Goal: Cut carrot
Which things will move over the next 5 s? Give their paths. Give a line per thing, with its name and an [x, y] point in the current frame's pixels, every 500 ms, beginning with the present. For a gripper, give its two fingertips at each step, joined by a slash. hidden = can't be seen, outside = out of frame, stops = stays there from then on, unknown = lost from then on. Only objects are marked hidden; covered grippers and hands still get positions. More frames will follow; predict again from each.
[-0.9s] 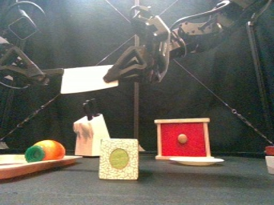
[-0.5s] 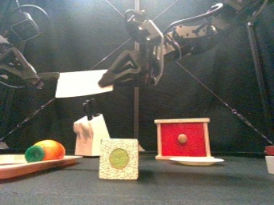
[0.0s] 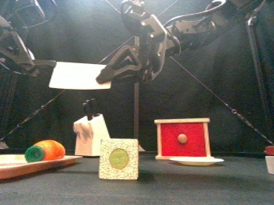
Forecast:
white cleaver with black handle: [73, 74] [73, 71] [74, 73] [72, 72] [71, 73] [70, 75] [69, 76] [67, 78] [64, 85] [60, 93] [53, 106]
left gripper: [36, 74]/[36, 68] [36, 73]/[36, 68] [37, 72]/[36, 67] [32, 73]/[31, 66] [31, 75]/[30, 68] [30, 76]/[29, 69] [29, 77]/[28, 70] [28, 78]/[27, 71] [22, 86]/[22, 79] [15, 95]/[15, 88] outside
right gripper: [96, 81]/[98, 79] [96, 77]/[98, 75] [97, 78]/[99, 77] [96, 78]/[98, 76] [95, 79]/[97, 78] [94, 81]/[97, 80] [94, 83]/[96, 82] [94, 85]/[96, 84] [93, 92]/[95, 90] [91, 100]/[93, 98] [86, 114]/[89, 112]

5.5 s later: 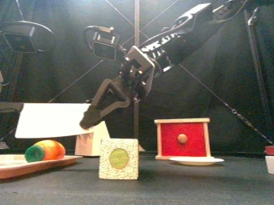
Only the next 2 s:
white cleaver with black handle: [46, 119] [44, 121] [41, 125] [38, 131] [35, 135]
right gripper: [82, 127]/[84, 125] [81, 129]/[83, 127] [79, 135]/[81, 134] [77, 140]/[80, 139] [76, 146]/[78, 144]

